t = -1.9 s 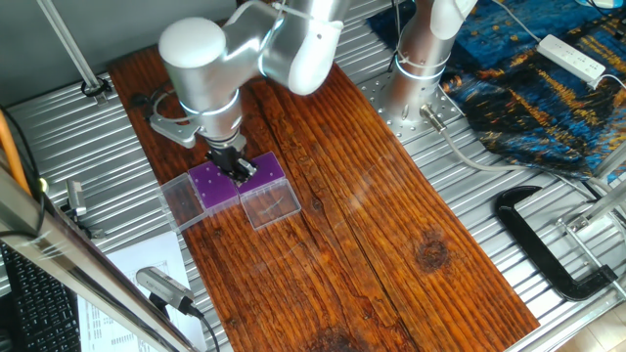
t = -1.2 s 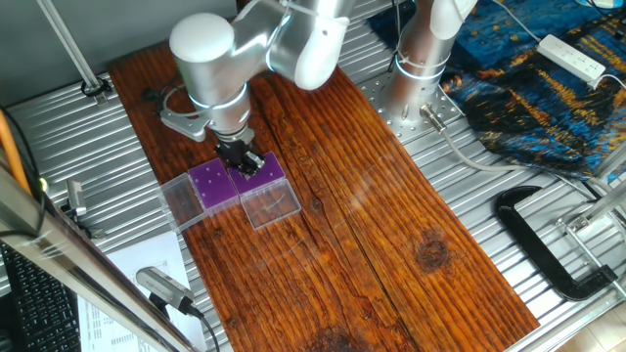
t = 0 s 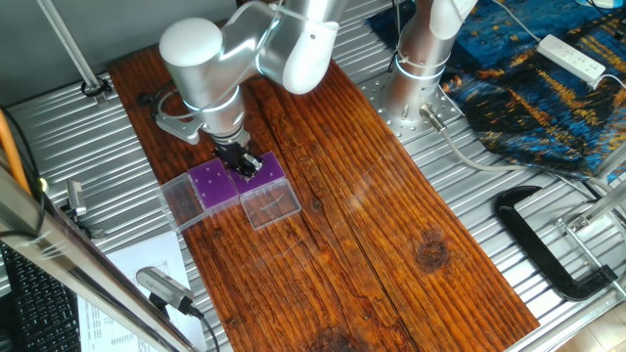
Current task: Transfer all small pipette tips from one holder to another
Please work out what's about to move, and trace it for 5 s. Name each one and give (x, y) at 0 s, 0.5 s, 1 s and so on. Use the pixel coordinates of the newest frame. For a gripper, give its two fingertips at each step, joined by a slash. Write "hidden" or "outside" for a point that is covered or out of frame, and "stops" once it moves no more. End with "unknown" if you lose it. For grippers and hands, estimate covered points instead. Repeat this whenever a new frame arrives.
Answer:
gripper: (246, 178)/(245, 178) (246, 178)/(245, 178) (246, 178)/(245, 178) (246, 178)/(245, 178) (246, 179)/(245, 178) (246, 180)/(245, 179) (247, 180)/(245, 179) (252, 183)/(237, 175) (236, 184)/(222, 176) (215, 181)/(201, 175) (203, 182)/(195, 179)

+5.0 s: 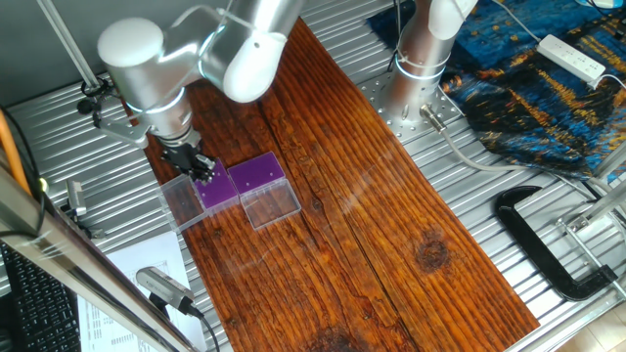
gripper: (203, 182)/(195, 179) (206, 190)/(199, 187) (206, 192)/(199, 189) (204, 194)/(197, 191) (206, 195)/(199, 192) (205, 196)/(199, 193) (203, 194)/(202, 194) (206, 196)/(199, 193) (203, 195)/(202, 195) (202, 193)/(201, 193) (201, 189)/(200, 188)

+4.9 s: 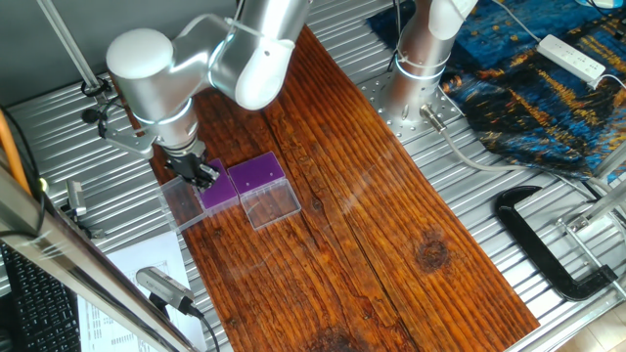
small clear pipette tip: (202, 191) (204, 186) (206, 185) (208, 184) (216, 181) (231, 177) (246, 173) (252, 171) stops
gripper: (201, 190)/(200, 190) (203, 184)/(202, 184) (208, 179)/(207, 179) (208, 179)/(208, 179) (208, 180)/(207, 180) (220, 174)/(219, 174) (242, 172)/(241, 172) (250, 170)/(249, 170) stops

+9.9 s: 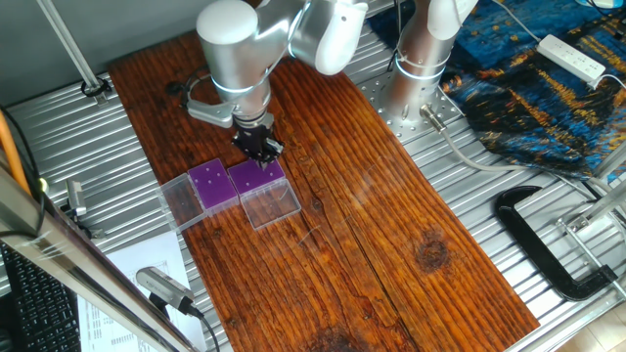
gripper: (263, 166)/(262, 165) (262, 165)/(261, 165) (261, 166)/(260, 166) (261, 167)/(260, 167) (263, 168)/(257, 166) (263, 169)/(256, 166) (244, 170)/(244, 170) (235, 173)/(235, 173) (232, 173)/(232, 173) stops

